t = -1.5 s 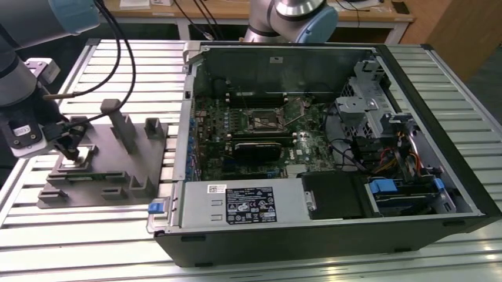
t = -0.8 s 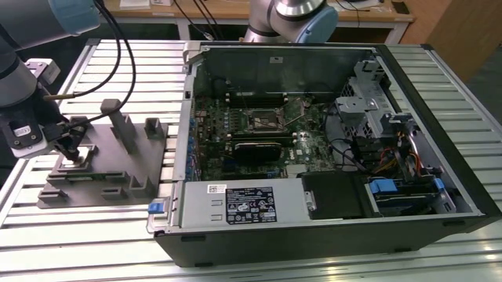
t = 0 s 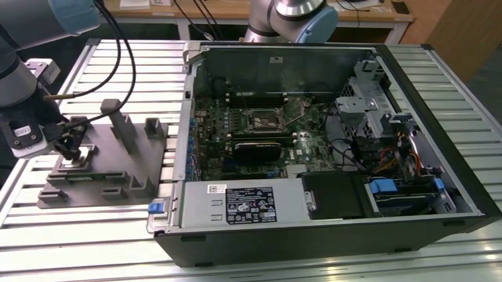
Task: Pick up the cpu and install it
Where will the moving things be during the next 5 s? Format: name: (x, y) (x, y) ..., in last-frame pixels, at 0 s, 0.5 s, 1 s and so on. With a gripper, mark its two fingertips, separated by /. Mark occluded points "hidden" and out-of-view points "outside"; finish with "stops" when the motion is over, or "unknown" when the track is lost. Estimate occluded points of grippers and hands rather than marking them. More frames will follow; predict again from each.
gripper: (81, 161)/(79, 161) (86, 161)/(74, 161) (90, 160)/(69, 160) (91, 160)/(67, 160) (92, 160)/(68, 161) stops

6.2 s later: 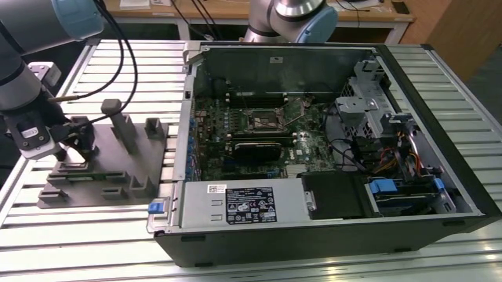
silver square CPU: (75, 157) (73, 155) (70, 151) (67, 148) (63, 145) (60, 141) (56, 137) (53, 133) (49, 129) (44, 123) (39, 118)
gripper: (92, 161)/(71, 161) (91, 159)/(69, 159) (89, 157)/(67, 157) (87, 154)/(65, 155) (84, 151)/(62, 152) (82, 148)/(59, 148) (79, 144)/(55, 145) (76, 140)/(52, 141) (72, 136)/(48, 136) (67, 130)/(42, 130) (64, 125)/(38, 125)

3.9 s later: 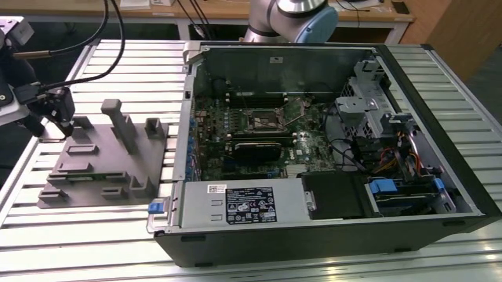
silver square CPU: (49, 130) (45, 124) (40, 119) (35, 113) (30, 108) (25, 102) (19, 97) (14, 91) (9, 84) (5, 77) (1, 72)
gripper: (73, 137)/(49, 138) (68, 131)/(43, 131) (64, 126)/(39, 127) (60, 121)/(34, 121) (56, 115)/(29, 116) (52, 110)/(24, 111) (48, 105)/(20, 105) (44, 100)/(15, 100) (39, 93)/(9, 94) (34, 87)/(3, 88) (29, 81)/outside

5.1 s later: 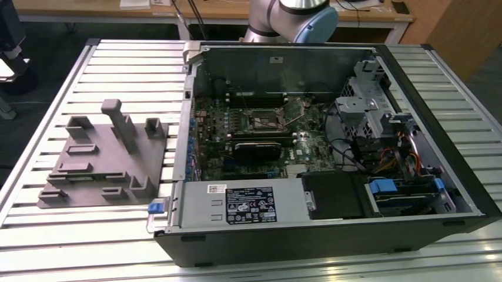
silver square CPU: (1, 71) (1, 71) (3, 71) (8, 71) (13, 70) (21, 70) (28, 70) (36, 70) (45, 70) (54, 70) (64, 70)
gripper: (29, 81)/outside (29, 81)/outside (31, 80)/outside (38, 80)/(7, 81) (44, 80)/(13, 81) (50, 80)/(19, 81) (57, 80)/(26, 81) (65, 80)/(34, 80) (73, 80)/(43, 80) (81, 80)/(51, 80) (90, 80)/(59, 80)

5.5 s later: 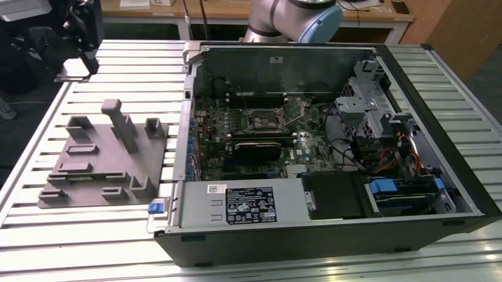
silver square CPU: (73, 70) (83, 69) (94, 69) (105, 69) (117, 69) (129, 69) (141, 69) (153, 69) (165, 69) (176, 69) (186, 70)
gripper: (98, 80)/(68, 80) (107, 79)/(77, 80) (117, 79)/(88, 80) (129, 79)/(99, 80) (139, 79)/(110, 79) (150, 79)/(121, 79) (162, 79)/(133, 79) (173, 79)/(144, 79) (183, 78)/(155, 79) (195, 78)/(166, 79) (204, 78)/(176, 79)

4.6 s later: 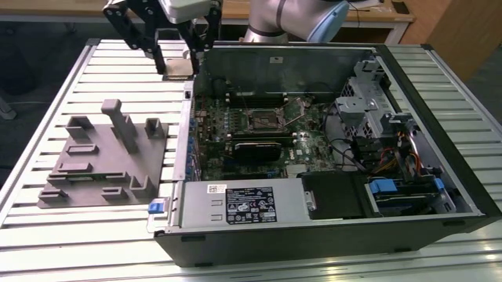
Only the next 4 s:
silver square CPU: (178, 69) (188, 70) (198, 71) (209, 72) (217, 75) (225, 78) (234, 81) (244, 84) (253, 87)
gripper: (197, 78)/(168, 79) (206, 79)/(178, 79) (215, 79)/(187, 80) (225, 81)/(197, 81) (232, 83)/(204, 84) (239, 86)/(212, 86) (248, 89)/(221, 89) (258, 92)/(231, 92) (266, 94)/(241, 95)

